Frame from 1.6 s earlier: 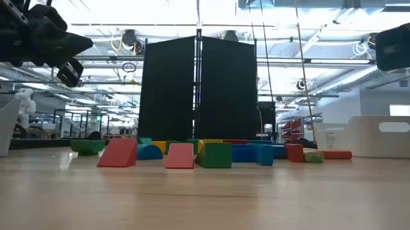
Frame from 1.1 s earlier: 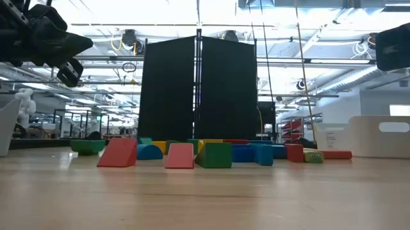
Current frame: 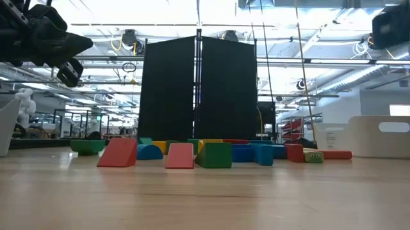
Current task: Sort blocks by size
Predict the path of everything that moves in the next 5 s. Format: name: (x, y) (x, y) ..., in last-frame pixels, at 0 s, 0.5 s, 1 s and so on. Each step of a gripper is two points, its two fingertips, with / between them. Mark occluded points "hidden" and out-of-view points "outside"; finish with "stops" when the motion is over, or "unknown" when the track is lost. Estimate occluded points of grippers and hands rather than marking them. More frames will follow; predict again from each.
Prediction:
robot's left gripper: (92, 33)/(92, 33) (105, 15)/(105, 15) (102, 1)/(102, 1) outside (123, 1)/outside (142, 47)/(143, 38) (97, 109)/(107, 106) (95, 115)/(107, 113) (95, 116)/(107, 113) (110, 112)/(126, 104) (83, 118)/(114, 112)
robot's right gripper: outside outside outside outside outside outside/(344, 0) outside/(344, 0) outside/(344, 0) outside/(343, 4) outside/(342, 5) outside/(341, 7)

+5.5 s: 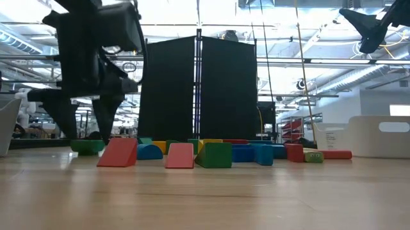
green half-round block: (87, 148) (85, 148) (99, 90) (1, 26) hidden hidden hidden hidden hidden hidden hidden
blue half-round block: (147, 152) (147, 152) (147, 152) (147, 152) (147, 152) (147, 152) (147, 152) (148, 152) (148, 152) (144, 141) (138, 124)
red wedge block: (180, 156) (180, 156) (180, 156) (180, 156) (180, 156) (180, 156) (180, 156) (180, 156) (180, 156) (185, 158) (194, 160)
robot's left gripper: (72, 131)/(104, 130) (79, 142)/(90, 143) (111, 81)/(120, 77) outside outside (19, 45)/(44, 35) (99, 88)/(126, 85) (106, 121)/(138, 119) (112, 130)/(146, 128) (114, 144)/(135, 144) (118, 138)/(134, 138)

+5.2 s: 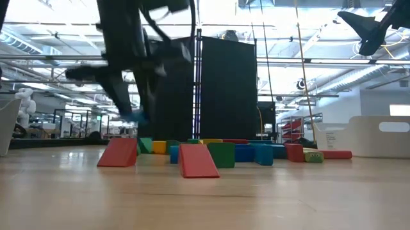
red wedge block: (119, 153) (119, 153) (119, 153) (119, 153) (119, 153) (114, 144) (79, 105) hidden hidden hidden hidden
robot's left gripper: (131, 106)/(146, 104) outside outside (51, 60)/(88, 48) (110, 120)/(151, 108) (100, 156)/(129, 153) (86, 84)/(102, 81) outside outside (117, 64)/(146, 45) (201, 68)/(175, 51)

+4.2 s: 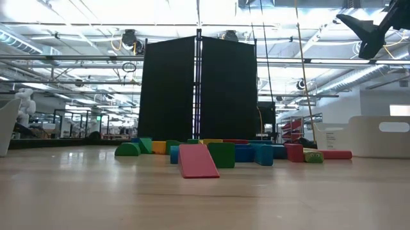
red wedge block: (197, 162) (197, 162) (197, 162) (195, 162) (192, 162) (186, 161) (174, 157) (170, 156) (167, 156) (163, 156) (123, 115)
robot's left gripper: outside/(15, 12) (179, 70)/(188, 42) (211, 73)/(173, 71) (220, 119)/(173, 136) (218, 147)/(174, 166) (206, 154)/(190, 161) (184, 143)/(183, 144) (184, 122)/(184, 121) (157, 121)/(161, 120) (163, 129)/(164, 132) (165, 141)/(164, 140)
robot's right gripper: outside/(338, 14) outside/(338, 14) outside/(337, 17) outside/(336, 20) outside/(336, 21) outside/(336, 21) outside/(336, 21) outside/(336, 21) outside/(335, 23) stops

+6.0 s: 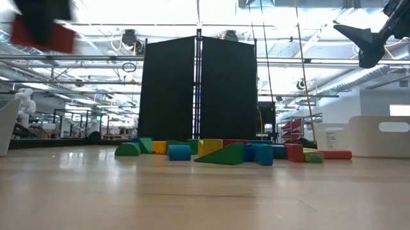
green half-round block: (127, 149) (127, 149) (127, 149) (127, 149) (127, 149) (127, 149) (125, 139) (118, 113) (3, 63) hidden hidden
robot's left gripper: (46, 32)/(44, 27) outside outside (115, 66)/(124, 62) (129, 110)/(127, 111) (131, 129)/(126, 130) (129, 147)/(124, 149) (127, 115)/(126, 113) outside outside (31, 63)/(41, 48)
robot's right gripper: outside/(335, 25) outside/(335, 24) outside/(335, 24) outside/(335, 25) outside/(335, 26) outside/(335, 28) outside/(335, 28) outside/(334, 29) outside/(334, 29) (345, 3)/(333, 35) (345, 3)/(333, 35)

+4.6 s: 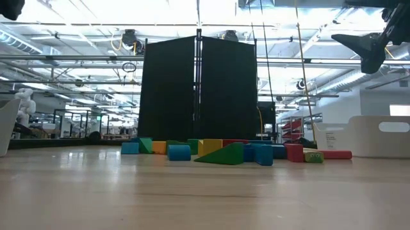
small blue block: (130, 148) (130, 148) (130, 148) (130, 148) (130, 148) (130, 148) (130, 148) (131, 143) (136, 121) hidden hidden
robot's left gripper: outside (63, 65)/(76, 53) (107, 103)/(137, 97) (116, 138)/(147, 134) (112, 143)/(145, 140) (113, 142)/(145, 139) (119, 145)/(139, 143) (124, 143)/(139, 142) (118, 96)/(133, 91) outside outside

